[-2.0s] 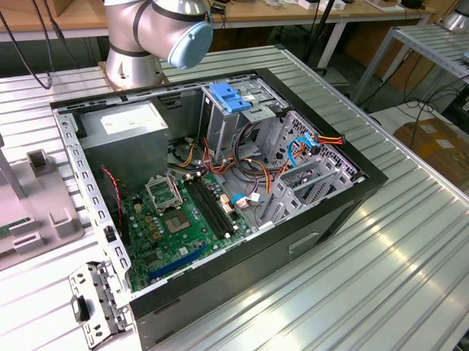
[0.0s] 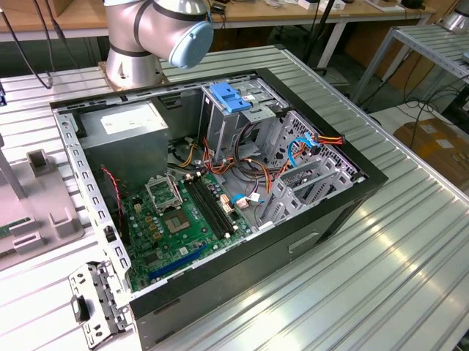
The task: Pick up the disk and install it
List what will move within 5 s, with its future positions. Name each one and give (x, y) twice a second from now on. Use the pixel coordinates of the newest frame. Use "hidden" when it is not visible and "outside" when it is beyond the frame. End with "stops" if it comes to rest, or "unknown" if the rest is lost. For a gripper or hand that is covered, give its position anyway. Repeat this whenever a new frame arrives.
hard disk in blue caddy: (2, 95) (3, 94) (4, 92) (4, 91) (6, 88) (6, 85) (7, 83) (8, 80) (9, 77) (10, 75) (11, 72)

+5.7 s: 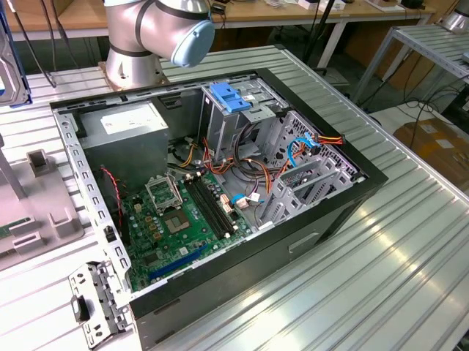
hard disk in blue caddy: (12, 68) (12, 65) (13, 62) (14, 60) (15, 59) (16, 57) (18, 56) (19, 55) (21, 54) stops

